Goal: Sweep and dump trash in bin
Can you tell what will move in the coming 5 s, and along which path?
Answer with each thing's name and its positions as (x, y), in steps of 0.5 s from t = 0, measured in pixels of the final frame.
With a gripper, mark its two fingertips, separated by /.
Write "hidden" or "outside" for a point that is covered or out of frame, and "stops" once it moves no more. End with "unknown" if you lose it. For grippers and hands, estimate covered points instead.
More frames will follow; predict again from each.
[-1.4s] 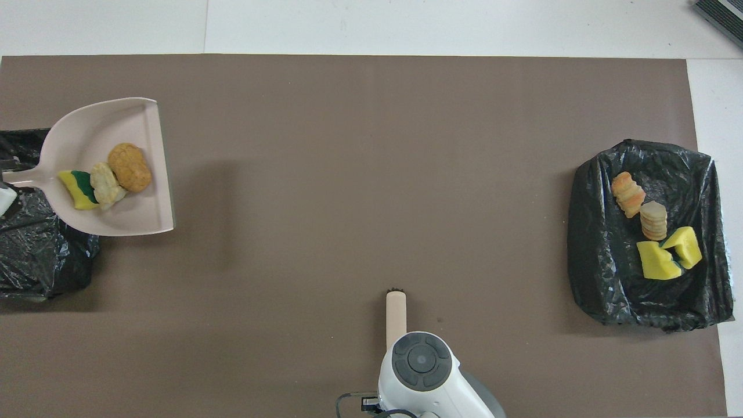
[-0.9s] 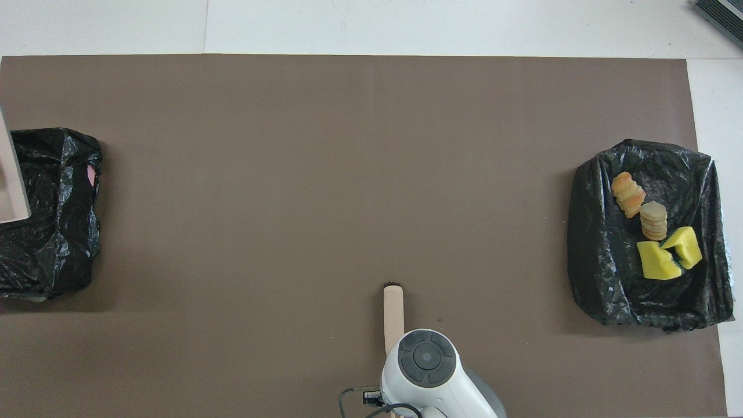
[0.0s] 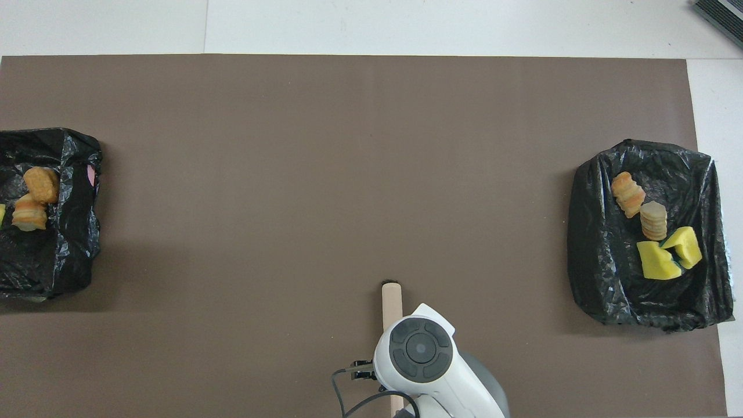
beige dustpan: hidden hidden (8, 175) (43, 159) (210, 152) (303, 159) (344, 155) (370, 153) (385, 158) stops
robot's left gripper: outside outside outside (9, 171)/(5, 152) (170, 188)/(160, 174) (278, 211)/(264, 202) (339, 204)/(323, 200) (376, 198)/(361, 197) (392, 199)/(377, 199) (401, 203)/(386, 203) (398, 199)/(376, 199)
robot's right gripper: (417, 364)/(371, 369) (462, 286)/(413, 286) (517, 227)/(463, 228) (612, 198)/(548, 194) (702, 200)/(629, 186) outside/(741, 192) outside/(703, 202) outside/(696, 204) outside/(682, 201) outside/(683, 201) outside/(682, 200)

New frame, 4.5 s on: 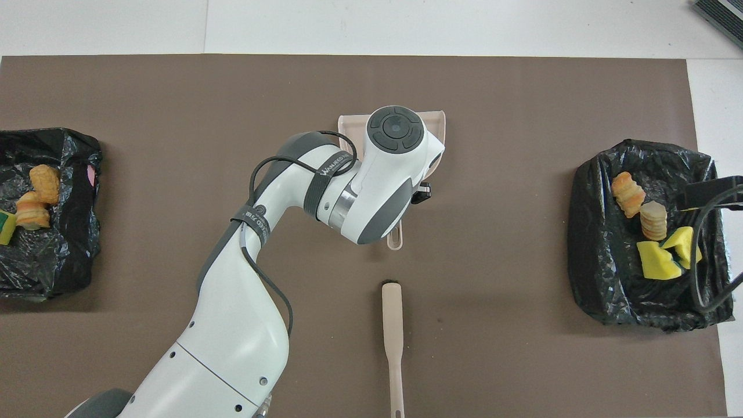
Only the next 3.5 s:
robot's left gripper: (401, 203)/(386, 203) (398, 198)/(375, 199) (394, 182)/(348, 181) (325, 166)/(274, 166) (218, 157)/(159, 154) (106, 173)/(40, 162) (66, 216)/outside (52, 215)/outside

